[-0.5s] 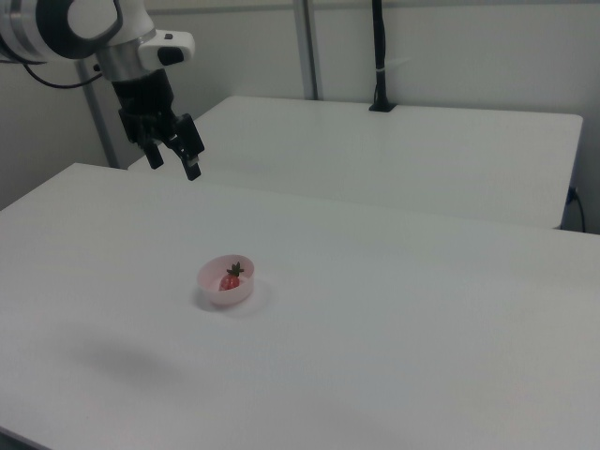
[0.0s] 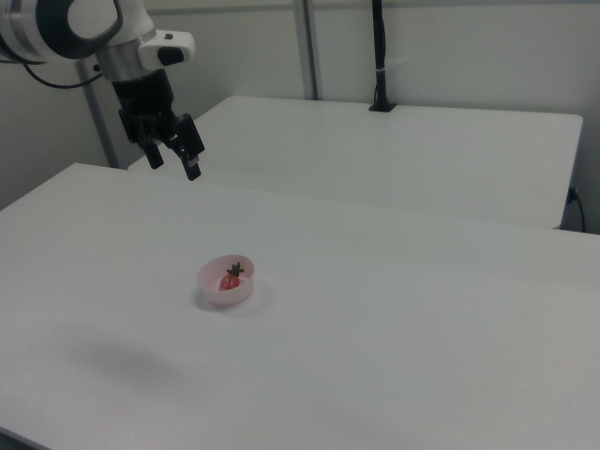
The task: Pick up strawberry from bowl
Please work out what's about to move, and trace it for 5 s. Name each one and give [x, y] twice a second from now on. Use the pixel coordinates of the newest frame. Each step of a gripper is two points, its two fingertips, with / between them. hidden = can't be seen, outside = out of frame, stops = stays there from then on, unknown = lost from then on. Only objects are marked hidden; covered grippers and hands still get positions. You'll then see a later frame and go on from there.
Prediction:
red strawberry: [231, 279] [231, 279] [231, 279] [231, 279] [231, 279] [231, 278] [231, 274] [231, 270] [270, 272] [313, 274] [337, 275]
black robot gripper: [157, 166]/[193, 177] [167, 187]/[208, 193] [177, 207]/[223, 209] [189, 230]/[232, 232] [201, 253]/[239, 257] [210, 269]/[243, 274] [217, 271]/[242, 275] [223, 274]/[240, 277] [262, 276]/[280, 279] [304, 279]/[323, 280] [314, 262]/[338, 264]

